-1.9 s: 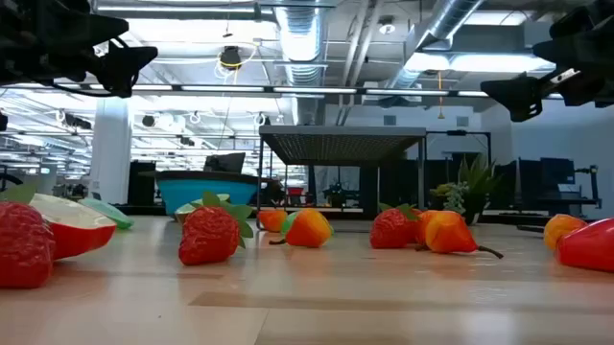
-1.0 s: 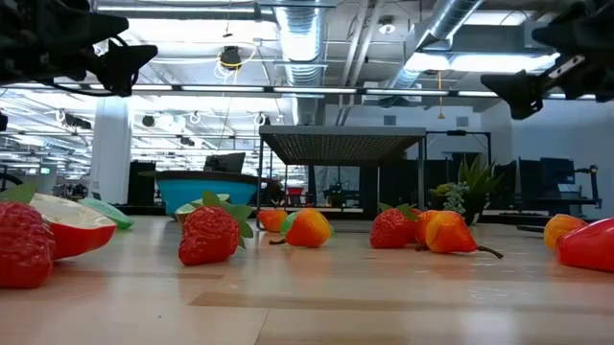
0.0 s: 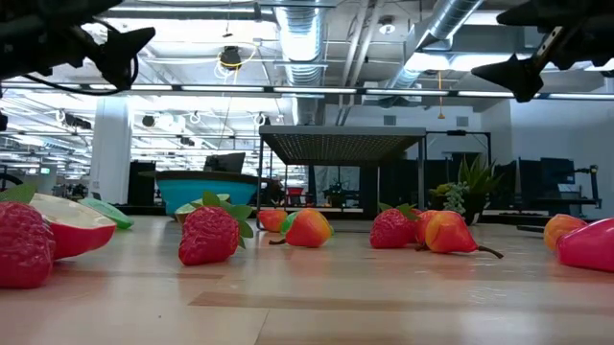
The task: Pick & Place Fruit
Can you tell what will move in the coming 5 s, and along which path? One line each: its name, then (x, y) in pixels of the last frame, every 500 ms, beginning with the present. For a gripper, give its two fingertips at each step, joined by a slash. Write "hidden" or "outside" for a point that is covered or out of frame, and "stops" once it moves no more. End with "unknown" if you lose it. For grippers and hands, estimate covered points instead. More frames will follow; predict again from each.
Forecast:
robot's left gripper: (155, 31)/outside (159, 35)/(137, 3) (161, 37)/(141, 5) (175, 42)/(163, 11) (219, 30)/(217, 12) (210, 84)/(214, 80) (210, 87)/(213, 84) (210, 107)/(219, 107) (213, 137)/(221, 141) (203, 179)/(211, 192) (202, 187)/(208, 196)
robot's right gripper: (497, 24)/(472, 73) (497, 28)/(472, 76) (498, 24)/(472, 71) (501, 14)/(476, 50) (501, 19)/(477, 54) (502, 30)/(478, 64) (502, 31)/(478, 64) (502, 36)/(478, 68) (503, 43)/(479, 74) stops

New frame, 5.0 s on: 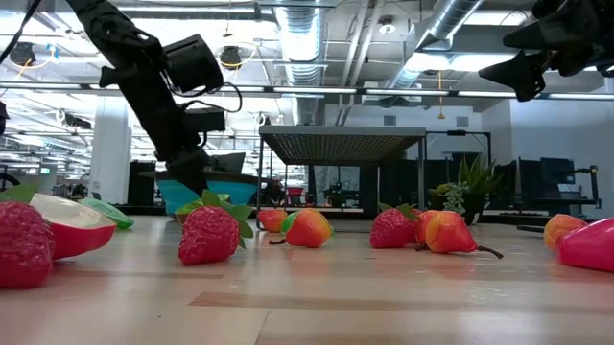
blue collapsible colander: (205, 196) (196, 179) (207, 144) (247, 81) (292, 70) (319, 75) (319, 85) (319, 95) (325, 102) (331, 105) (331, 105)
robot's left gripper: (202, 187)/(208, 196) (208, 160)/(208, 161) (213, 123)/(213, 123) (253, 51)/(253, 51) (313, 44)/(314, 44) (332, 56)/(332, 57) (333, 62)/(333, 62) (324, 82)/(324, 82) (327, 76)/(332, 78) (332, 41)/(339, 39) (293, 10)/(296, 4)
robot's right gripper: (503, 45)/(480, 75) (503, 44)/(479, 74) (503, 44)/(479, 74) (503, 46)/(480, 75) (504, 54)/(481, 82) (509, 73)/(487, 101) (509, 73)/(487, 100) (509, 73)/(487, 100) (509, 73)/(487, 100) (510, 72)/(488, 100) (504, 51)/(482, 82)

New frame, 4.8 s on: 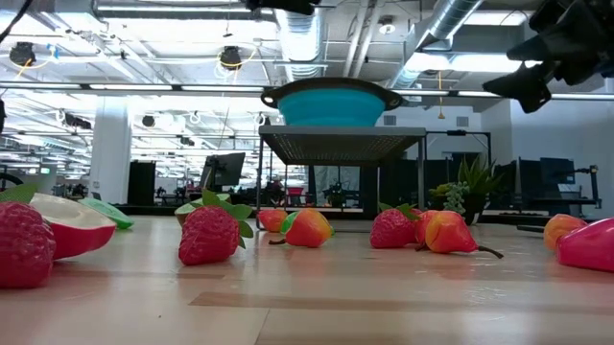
blue collapsible colander: (331, 105) (331, 105) (331, 105) (331, 105) (331, 105) (325, 105) (316, 106) (322, 110) (330, 114) stops
robot's left gripper: (311, 13)/(318, 4) (274, 9)/(275, 9) (264, 25)/(264, 25) (254, 15)/(254, 15) (213, 8)/(213, 8) stops
robot's right gripper: (507, 59)/(484, 89) (496, 29)/(476, 64) (471, 40)/(469, 77) (440, 61)/(445, 93) (404, 87)/(408, 111) (371, 90)/(373, 107) (366, 95)/(366, 96) (372, 90)/(372, 90) (378, 97)/(378, 97) (377, 100)/(378, 107) (375, 98)/(378, 118)

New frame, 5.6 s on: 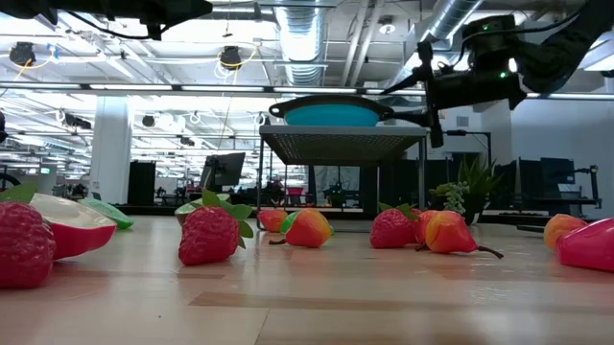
robot's left gripper: (213, 8)/(213, 8) (213, 9)/(213, 8) (213, 9)/(213, 9) outside (216, 28)/(216, 28) (178, 73)/(178, 73) (155, 97)/(155, 96) (167, 110)/(165, 98) (168, 116)/(161, 98) (123, 163)/(119, 154) (97, 196)/(93, 195)
robot's right gripper: (379, 94)/(382, 114) (412, 83)/(415, 97) (424, 71)/(426, 86) (410, 88)/(412, 103) (408, 62)/(406, 79) stops

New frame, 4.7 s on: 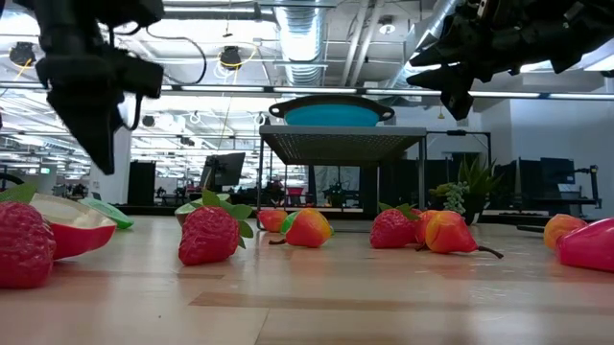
green lime half: (105, 215) (105, 215) (105, 215) (109, 215) (112, 215) (112, 215) (112, 215) (112, 215) (114, 213) (125, 202) (162, 152)
robot's left gripper: (110, 177)/(107, 172) (95, 209)/(90, 209) (105, 221)/(101, 220) (111, 220)/(108, 222) (120, 217)/(106, 223) (124, 216)/(105, 223) (120, 218)/(104, 223) (120, 218)/(105, 222) (123, 217)/(108, 221) (132, 210)/(120, 208) (172, 149)/(164, 135)

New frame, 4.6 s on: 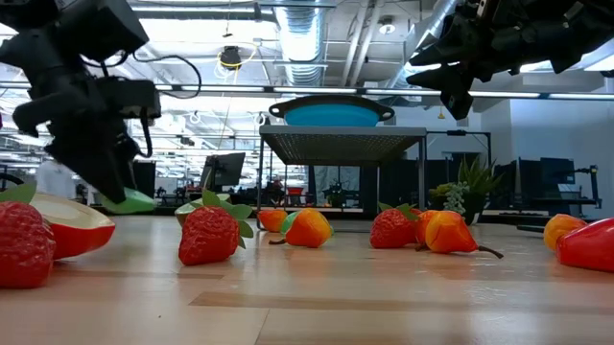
green lime half: (128, 200) (171, 140) (214, 79) (250, 43) (291, 39) hidden hidden hidden hidden hidden hidden
robot's left gripper: (136, 203)/(125, 200) (181, 139)/(175, 123) (222, 92)/(224, 71) (248, 43)/(253, 20) (290, 47)/(300, 32) (316, 72)/(328, 63) (312, 91)/(326, 84) (313, 87)/(326, 79) (319, 54)/(321, 51) (284, 24)/(284, 24) (235, 11)/(235, 11)
robot's right gripper: (409, 64)/(406, 79) (409, 64)/(406, 79) (409, 64)/(406, 79) (409, 64)/(406, 79) (408, 61)/(405, 76) (408, 60)/(405, 75) (408, 60)/(405, 75) (406, 54)/(403, 69) (401, 49)/(398, 62) (384, 33)/(382, 41) (346, 69)/(344, 70)

